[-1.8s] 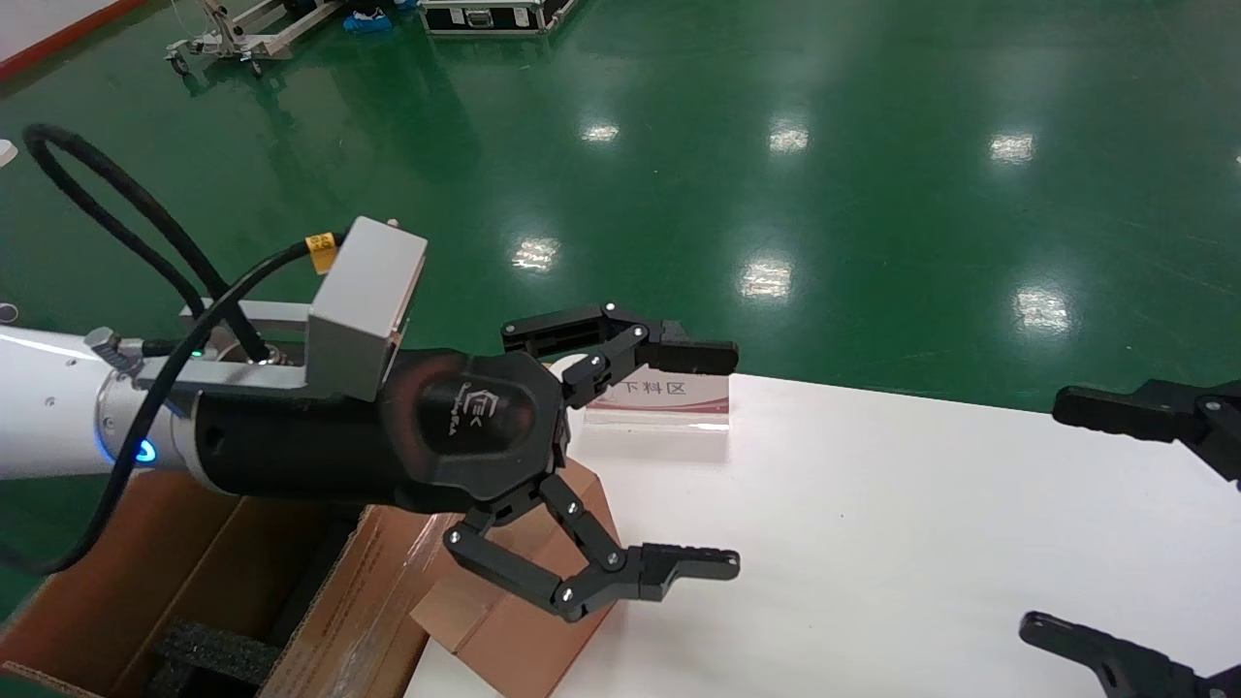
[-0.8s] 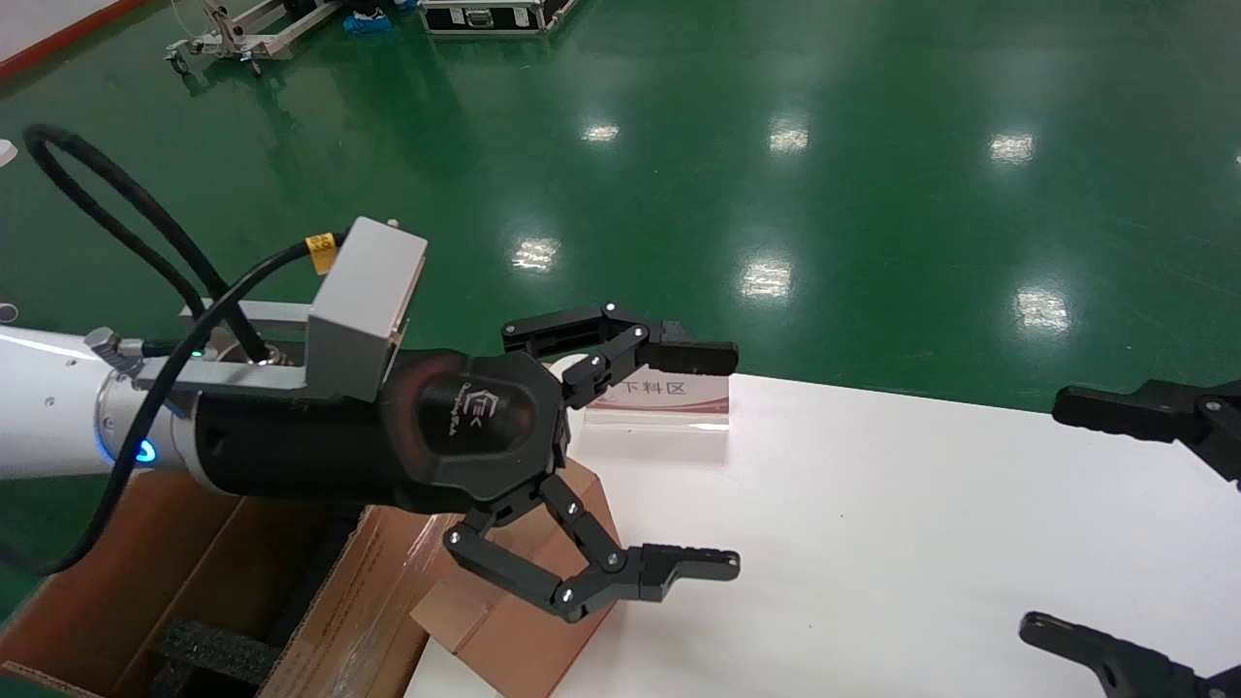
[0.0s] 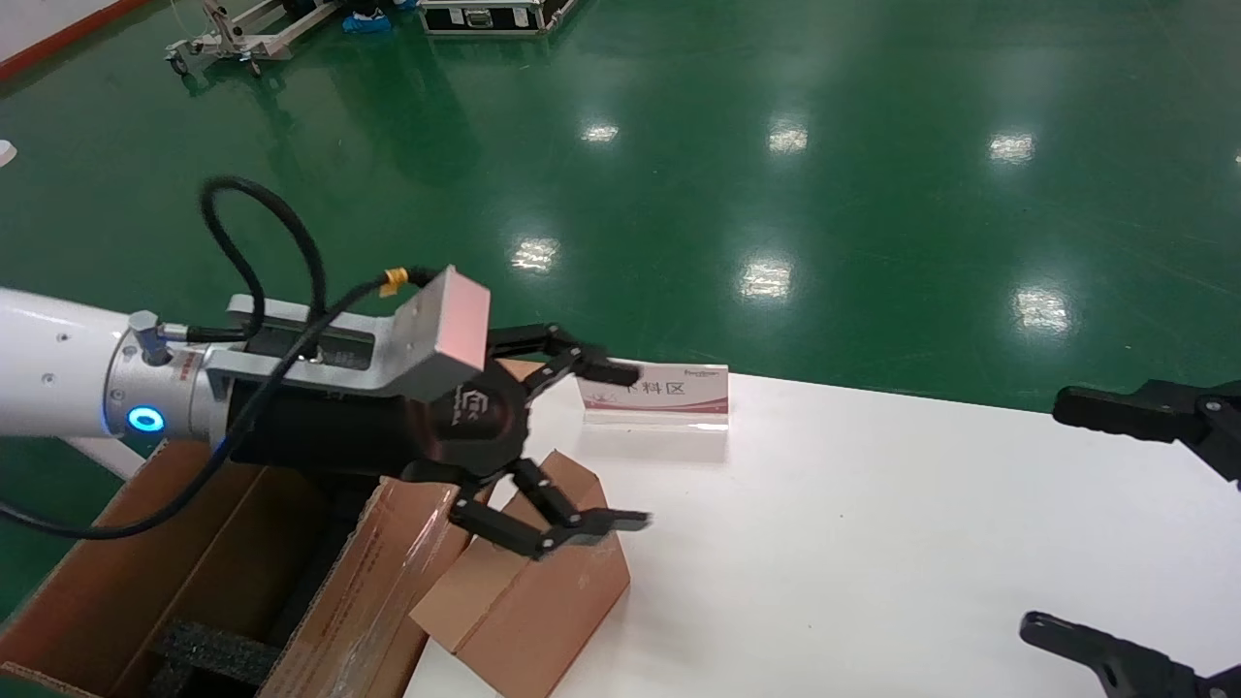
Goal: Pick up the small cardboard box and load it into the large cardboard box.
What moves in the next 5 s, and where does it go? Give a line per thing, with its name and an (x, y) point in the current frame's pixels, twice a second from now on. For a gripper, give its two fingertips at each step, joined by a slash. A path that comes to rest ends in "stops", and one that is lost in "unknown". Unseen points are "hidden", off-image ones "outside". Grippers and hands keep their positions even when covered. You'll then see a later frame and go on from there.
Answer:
small cardboard box: (522, 578) (522, 578) (522, 578) (522, 578) (522, 578) (522, 578) (522, 578) (525, 580) (529, 607) (522, 421) (322, 237)
robot's left gripper: (644, 531)/(647, 410) (598, 531)/(604, 425) (565, 559)/(567, 464) (521, 599)/(522, 508) (492, 632)/(492, 540) (485, 641)/(486, 549) (486, 640)/(487, 550) (489, 633)/(489, 560) (494, 610)/(494, 573) (484, 418)/(479, 398) (314, 270)/(304, 252)
robot's right gripper: (1035, 636)/(1057, 402) (1035, 636)/(1057, 402) (1035, 636)/(1056, 402) (1035, 636)/(1056, 402) (1035, 636)/(1056, 402) (1035, 636)/(1057, 402) (1032, 632)/(1054, 403) (1013, 598)/(1032, 419) (993, 539)/(1003, 457) (991, 505)/(993, 485) (991, 500)/(992, 489)

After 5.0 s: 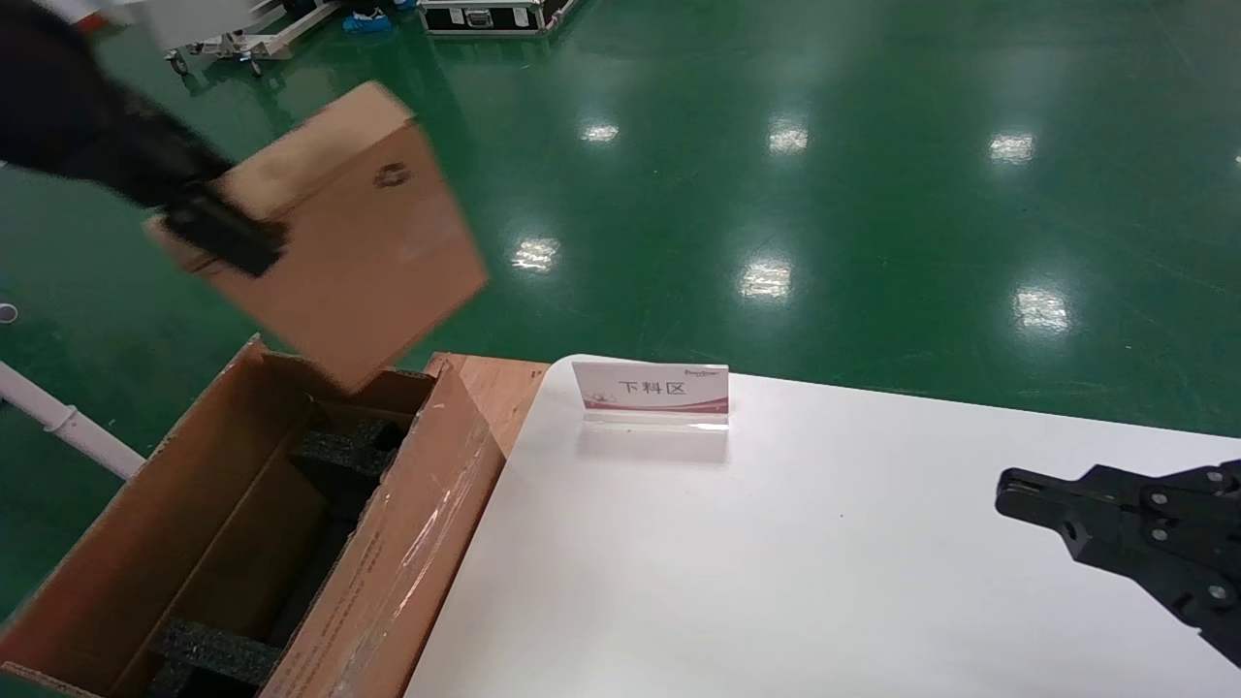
small cardboard box: (322, 237) (240, 351) (159, 465) (139, 488) (129, 503) (130, 517) (146, 524) (161, 531) (170, 535) (187, 541) (273, 574)
robot's left gripper: (314, 270)/(304, 252) (170, 382)/(158, 366) (137, 452)/(124, 439) (125, 484)/(111, 473) (123, 500)/(108, 491) (125, 498)/(109, 489) (141, 480)/(126, 473) (144, 514)/(130, 506) (137, 531)/(123, 524) (139, 534)/(116, 522) (156, 531)/(109, 505)
robot's right gripper: (991, 500)/(992, 489) (991, 500)/(992, 489) (991, 503)/(993, 487) (992, 535)/(1002, 460) (1009, 590)/(1028, 423) (1030, 628)/(1052, 404) stops

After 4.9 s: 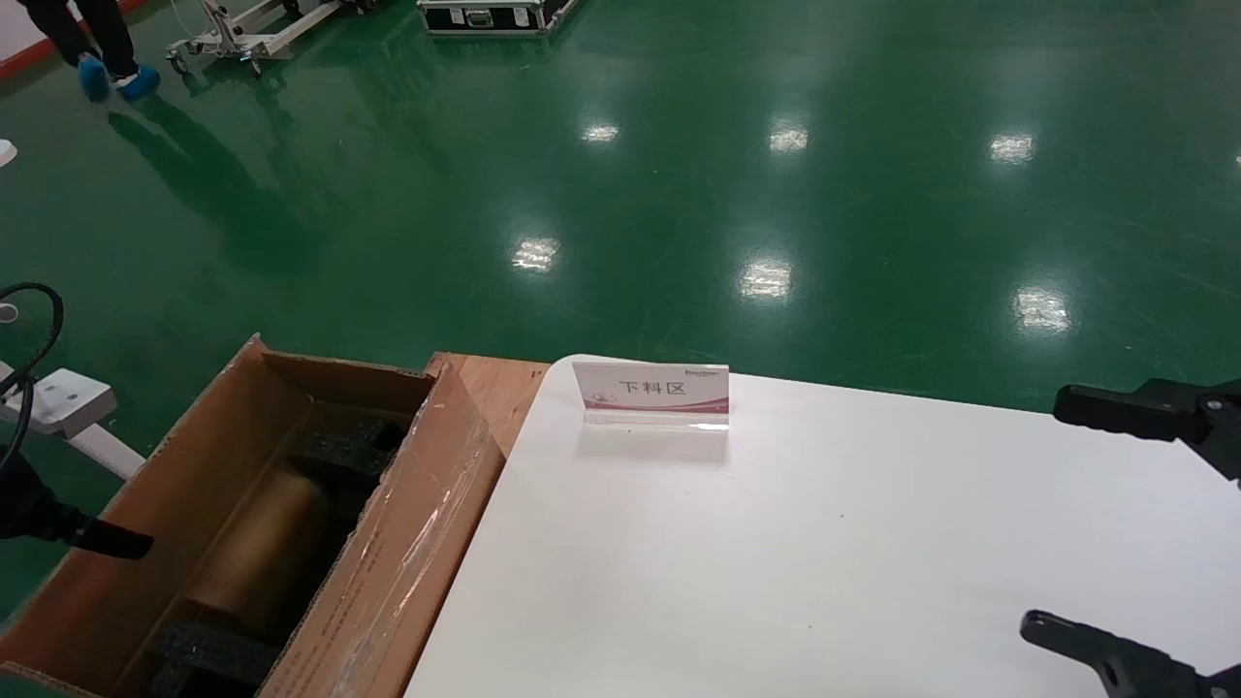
small cardboard box: (262, 566) (285, 582) stops
robot's left gripper: (148, 536)/(106, 514) (234, 446)/(183, 402) (332, 340)/(284, 282) (438, 363)/(406, 294) (567, 432)/(552, 345) (679, 512)/(677, 394) (731, 564)/(736, 402) stops

